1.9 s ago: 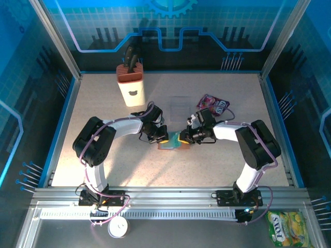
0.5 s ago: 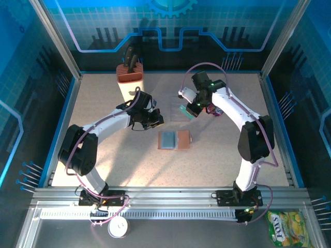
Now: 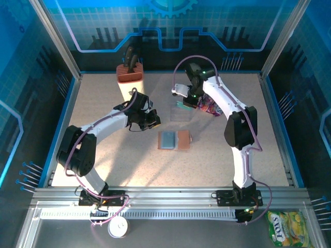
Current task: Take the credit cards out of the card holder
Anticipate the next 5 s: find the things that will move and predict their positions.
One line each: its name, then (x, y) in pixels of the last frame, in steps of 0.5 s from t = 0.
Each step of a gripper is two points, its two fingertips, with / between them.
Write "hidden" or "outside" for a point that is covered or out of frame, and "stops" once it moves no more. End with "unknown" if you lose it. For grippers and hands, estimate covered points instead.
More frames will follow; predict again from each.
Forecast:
green credit card: (184, 105) (180, 109) (180, 113) (180, 118) (179, 123) (178, 123) (178, 123) hidden hidden hidden hidden
robot's left gripper: (159, 124)/(160, 124) (157, 123)/(157, 123) (156, 122)/(156, 122) (154, 122)/(154, 122) (152, 122)/(152, 122) (153, 121)/(153, 121) (155, 121)/(156, 121) (159, 130)/(160, 130) (160, 135)/(160, 135) stops
robot's right gripper: (186, 105)/(186, 105) (182, 108)/(182, 107) (182, 113)/(182, 113) (180, 118)/(180, 118) (180, 122)/(180, 121) (179, 121)/(179, 117) (178, 114)/(179, 110) (173, 130)/(178, 129) (174, 127)/(182, 126) (175, 121)/(181, 121) (170, 121)/(174, 122)

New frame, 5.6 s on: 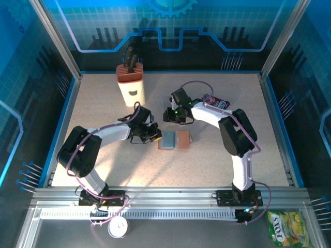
robot's left gripper: (161, 137)/(161, 137) (162, 140)/(162, 140) (161, 142)/(161, 142) (161, 142)/(161, 142) (161, 142)/(161, 142) (161, 142)/(161, 142) (161, 142)/(161, 142) (163, 138)/(163, 138) (166, 136)/(168, 135) stops
robot's right gripper: (165, 120)/(169, 120) (171, 127)/(176, 127) (169, 136)/(173, 137) (166, 139)/(171, 140) (168, 140)/(174, 142) (169, 140)/(175, 141) stops

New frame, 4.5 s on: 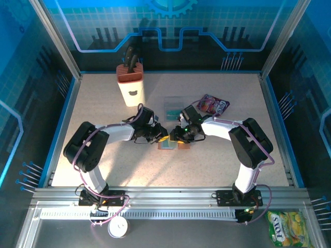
robot's left gripper: (167, 138)/(168, 136) (168, 137)/(169, 136) (169, 136)/(170, 135) (177, 135)/(179, 134) (183, 136)/(185, 135) (183, 137)/(185, 135) (177, 137)/(180, 135) (168, 136)/(169, 134) (165, 135)/(167, 134) (166, 136)/(167, 134) (164, 140)/(165, 139)
robot's right gripper: (171, 140)/(177, 141) (172, 139)/(177, 141) (176, 135)/(181, 136) (182, 133)/(188, 135) (187, 131)/(192, 132) (188, 131)/(193, 132) (183, 133)/(189, 134) (173, 131)/(178, 132) (169, 133)/(175, 134) (169, 134)/(175, 135) (169, 136)/(174, 137)

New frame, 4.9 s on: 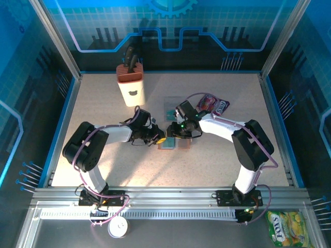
robot's right gripper: (169, 136)/(174, 136) (168, 137)/(174, 138) (168, 137)/(174, 138) (168, 139)/(174, 139) (170, 139)/(176, 140) (171, 139)/(177, 139) (171, 138)/(177, 138) (175, 137)/(181, 137) stops

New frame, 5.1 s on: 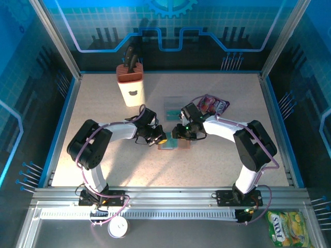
robot's right gripper: (174, 137)/(179, 138) (174, 137)/(180, 138) (174, 137)/(179, 138) (173, 138)/(179, 139) (173, 138)/(179, 139) (173, 138)/(178, 139) (174, 139)/(179, 141) (172, 138)/(176, 139) (176, 139)/(177, 140) (179, 139)/(180, 140) (181, 138)/(182, 139)

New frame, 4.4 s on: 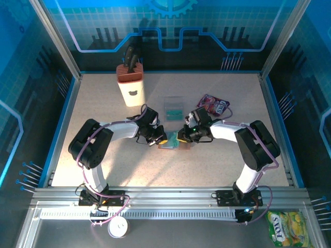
green credit card: (174, 139) (176, 137) (178, 135) (181, 130) (182, 125) (179, 118) (174, 110) stops
robot's left gripper: (166, 141)/(166, 141) (166, 141)/(166, 141) (167, 136)/(167, 136) (161, 128)/(162, 128) (159, 128)/(160, 127) (154, 129)/(154, 128) (151, 128)/(151, 128) stops
robot's right gripper: (178, 138)/(179, 139) (181, 139)/(182, 140) (181, 134)/(182, 134) (183, 129)/(183, 129) (185, 124)/(185, 124) (179, 118)/(180, 118) (174, 107)/(174, 107) (176, 109)/(176, 109) (176, 109)/(176, 109) (175, 106)/(175, 105) (176, 104)/(177, 104)

